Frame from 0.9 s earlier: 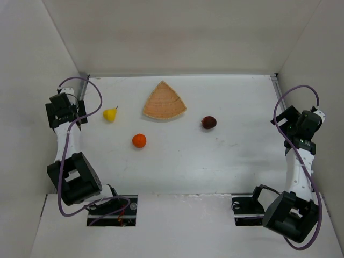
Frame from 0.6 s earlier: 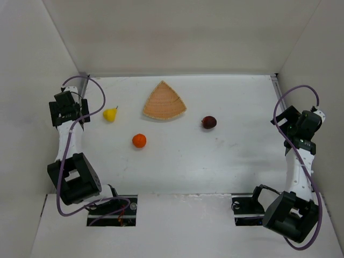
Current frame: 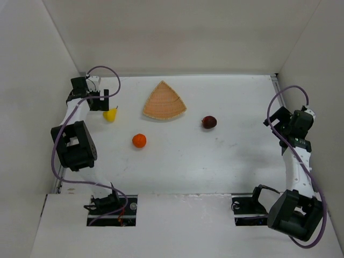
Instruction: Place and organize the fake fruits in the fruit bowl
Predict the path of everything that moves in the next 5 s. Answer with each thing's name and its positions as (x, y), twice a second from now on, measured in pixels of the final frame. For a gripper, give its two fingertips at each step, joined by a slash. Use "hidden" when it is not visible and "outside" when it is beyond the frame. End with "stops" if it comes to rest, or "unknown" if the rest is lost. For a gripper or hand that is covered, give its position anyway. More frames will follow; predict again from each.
yellow pear: (110, 114) (111, 114) (111, 113) hidden (168, 105) (167, 104) (166, 104) (167, 104) (167, 104) (166, 104) (165, 101)
dark red apple: (209, 123) (209, 123) (209, 123) (209, 122) (208, 122) (208, 124) (207, 125) (199, 121) (187, 114) (176, 108) (173, 107)
orange: (139, 140) (139, 140) (139, 140) (139, 140) (139, 140) (139, 140) (139, 140) (139, 141) (140, 141) (140, 141) (143, 131)
robot's left gripper: (90, 107)/(108, 108) (104, 112)/(119, 114) (121, 99)/(130, 102) (166, 100)/(173, 106) (156, 94)/(170, 103) (135, 108)/(151, 117) (132, 130)/(147, 139) (132, 135)/(147, 144) (134, 141)/(145, 147) (135, 142)/(144, 147) (135, 125)/(144, 130)
robot's right gripper: (267, 119)/(280, 132) (266, 119)/(280, 131) (261, 119)/(274, 131) (236, 118)/(251, 127) (204, 118)/(219, 124) (201, 117)/(216, 122) (199, 124)/(215, 127) (199, 125)/(211, 126) (174, 103)/(185, 104) (169, 108)/(183, 109) (169, 105)/(185, 106)

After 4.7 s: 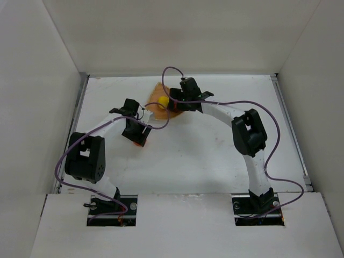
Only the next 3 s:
orange: (140, 139) (145, 126) (151, 112) (154, 107) stops
robot's left gripper: (134, 140)/(143, 145) (137, 108)/(147, 113) (148, 106)/(157, 110) (147, 101)/(161, 109) (104, 81)/(124, 84) (76, 108)/(95, 104) (78, 107)/(98, 103)
robot's right gripper: (168, 108)/(184, 109) (174, 96)/(190, 99) (188, 99)/(203, 103) (190, 99)/(205, 103) (219, 104)/(234, 111) (255, 113)/(268, 125) (253, 117)/(266, 129)

